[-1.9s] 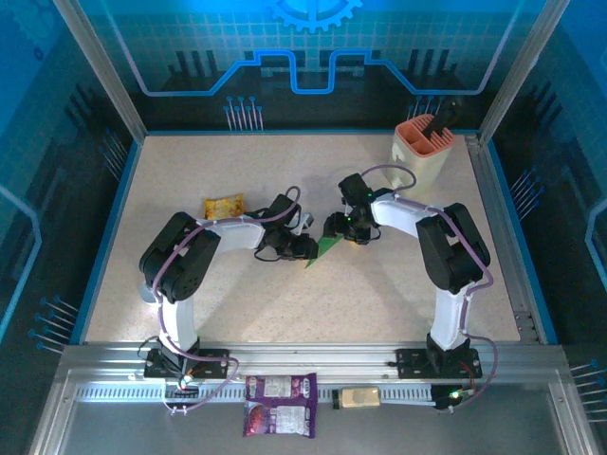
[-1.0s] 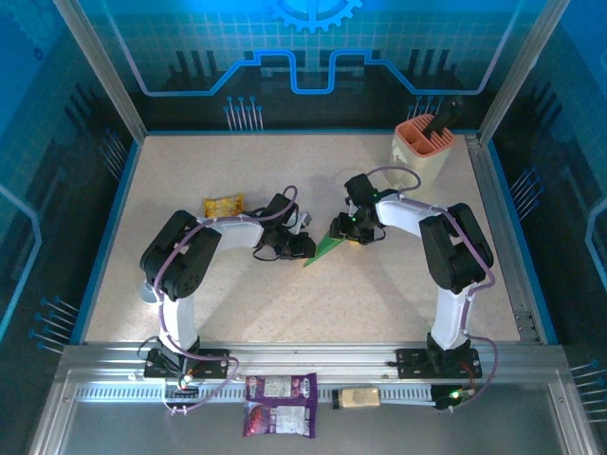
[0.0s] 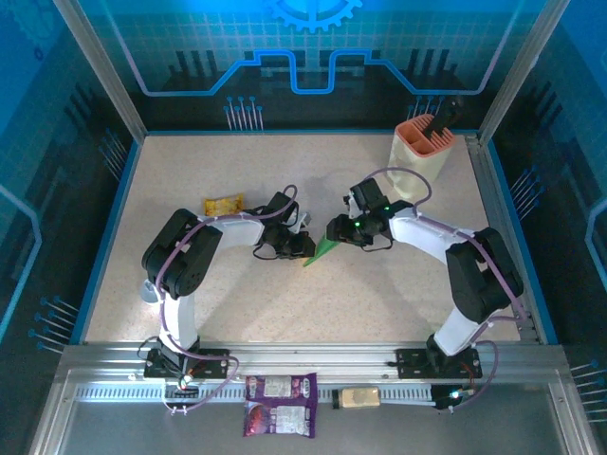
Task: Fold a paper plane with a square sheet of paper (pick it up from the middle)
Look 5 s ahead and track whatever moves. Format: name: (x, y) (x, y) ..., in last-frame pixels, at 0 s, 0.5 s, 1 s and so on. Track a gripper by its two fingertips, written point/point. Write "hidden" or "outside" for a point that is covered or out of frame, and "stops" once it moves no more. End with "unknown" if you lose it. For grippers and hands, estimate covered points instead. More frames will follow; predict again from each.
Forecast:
robot's left gripper: (310, 256)/(314, 256) (310, 256)/(314, 256) (310, 256)/(313, 256) (310, 256)/(313, 256) (310, 256)/(313, 256) (310, 256)/(313, 256) (308, 243)/(314, 243) (318, 253)/(320, 252) (317, 257)/(318, 257) (317, 258)/(317, 258) (299, 275)/(300, 275)
robot's right gripper: (329, 237)/(342, 239) (321, 239)/(327, 241) (324, 242)/(329, 243) (324, 243)/(329, 244) (323, 242)/(328, 243) (321, 241)/(325, 242) stops

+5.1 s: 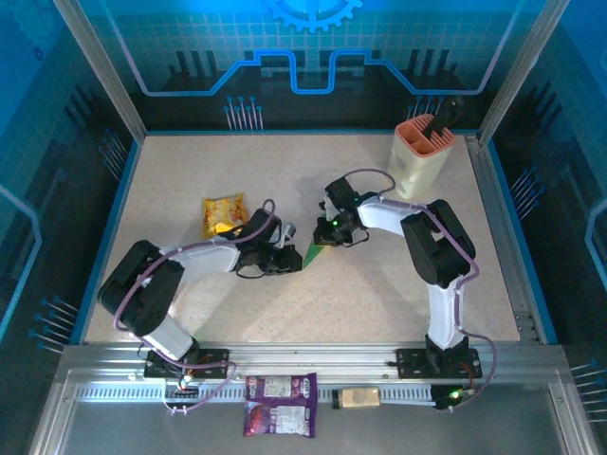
robot's left gripper: (300, 268)/(302, 268) (305, 266)/(306, 265) (305, 266)/(305, 266) (305, 266)/(305, 266) (308, 258)/(310, 258) (315, 249)/(315, 249) stops
robot's right gripper: (317, 245)/(319, 245) (312, 249)/(315, 250) (323, 231)/(327, 232) (324, 236)/(328, 236) (325, 237)/(329, 237) (324, 236)/(329, 237) (324, 232)/(327, 232) (322, 240)/(323, 241) (329, 231)/(330, 232) (336, 216)/(337, 217) (333, 213)/(335, 214)

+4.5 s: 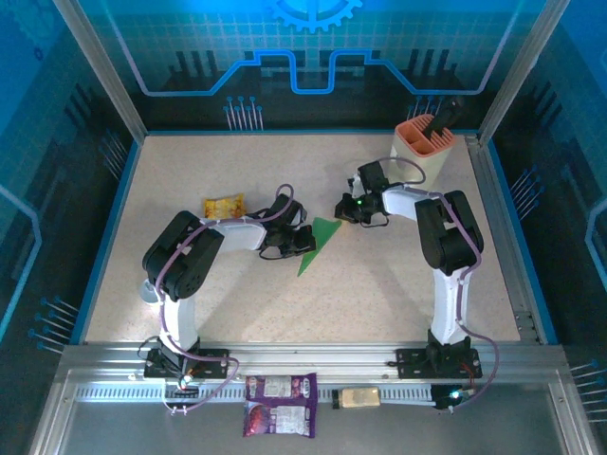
robot's left gripper: (313, 250)/(313, 249) (312, 250)/(312, 250) (311, 250)/(312, 250) (319, 246)/(319, 246) (322, 250)/(322, 249) (315, 255)/(316, 255) (289, 275)/(298, 271) (252, 252)/(277, 242) (222, 236)/(250, 224) stops
robot's right gripper: (336, 217)/(337, 217) (334, 212)/(336, 213) (323, 237)/(324, 237) (323, 237)/(324, 238) (322, 237)/(323, 237) (323, 238)/(323, 238) (324, 238)/(324, 238) (311, 224)/(328, 225) (305, 237)/(326, 242) (312, 236)/(330, 242) (313, 238)/(329, 243)

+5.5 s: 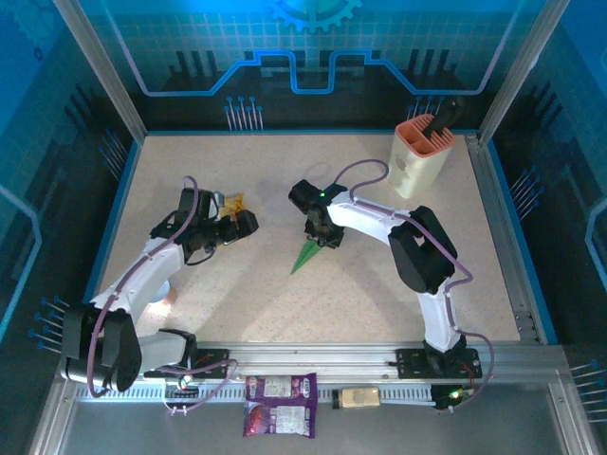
green paper plane: (315, 242) (312, 239) (302, 241) (309, 250) (310, 251) (310, 251) (310, 251) (310, 243) (310, 243) stops
robot's left gripper: (226, 237)/(254, 225) (227, 237)/(254, 225) (234, 235)/(259, 220) (265, 254)/(288, 240) (282, 262)/(297, 253) (284, 251)/(298, 243) (296, 243)/(302, 239) (295, 238)/(296, 238) (293, 237)/(294, 237) (291, 245)/(292, 245) (292, 245)/(292, 245)
robot's right gripper: (320, 239)/(329, 242) (325, 239)/(326, 239) (308, 230)/(308, 230) (320, 244)/(321, 244) (320, 246)/(320, 246) (320, 246)/(321, 246) (320, 246)/(321, 246) (325, 239)/(325, 239) (328, 239)/(329, 239) (327, 243)/(331, 244) (313, 252)/(326, 251)

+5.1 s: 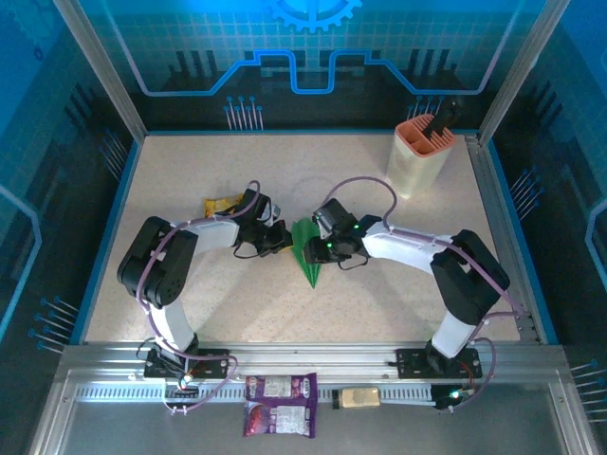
green paper plane: (308, 248) (308, 248) (308, 248) (308, 248) (309, 249) (309, 249) (310, 249) (310, 249) (311, 249) (314, 246) (323, 194)
robot's left gripper: (292, 245)/(292, 245) (292, 245)/(292, 245) (292, 245)/(292, 245) (292, 245)/(292, 245) (292, 246)/(292, 246) (292, 246)/(292, 246) (278, 238)/(290, 232) (260, 235)/(278, 225) (244, 234)/(268, 220) (228, 230)/(254, 214) (225, 234)/(252, 218)
robot's right gripper: (309, 257)/(323, 255) (305, 261)/(320, 259) (301, 254)/(320, 251) (300, 264)/(319, 261) (302, 265)/(316, 263) (307, 263)/(317, 262) (311, 264)/(319, 263) (311, 264)/(319, 263) (313, 265)/(319, 264) (317, 262)/(319, 261) (323, 211)/(325, 211)

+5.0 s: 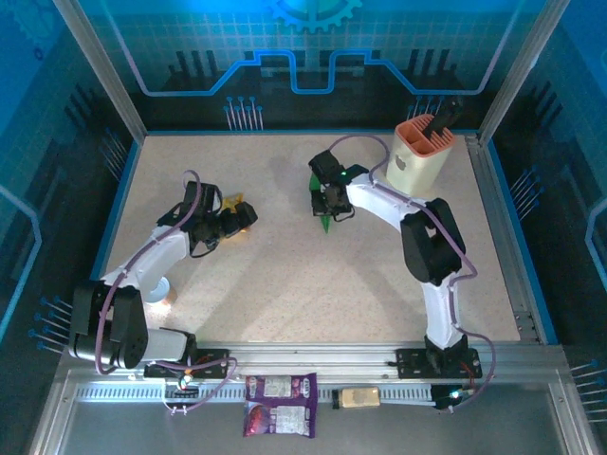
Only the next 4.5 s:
robot's left gripper: (225, 234)/(252, 218) (228, 238)/(254, 222) (230, 240)/(256, 224) (231, 240)/(256, 223) (231, 241)/(256, 224) (226, 233)/(252, 216) (204, 209)/(232, 192) (183, 218)/(216, 207) (182, 218)/(215, 211) (190, 215)/(221, 211)
robot's right gripper: (323, 211)/(325, 211) (328, 212)/(331, 212) (326, 210)/(335, 209) (325, 207)/(335, 207) (324, 204)/(334, 204) (325, 201)/(337, 201) (354, 179)/(381, 182) (421, 212)/(457, 221) (424, 218)/(458, 224) (405, 215)/(437, 216)

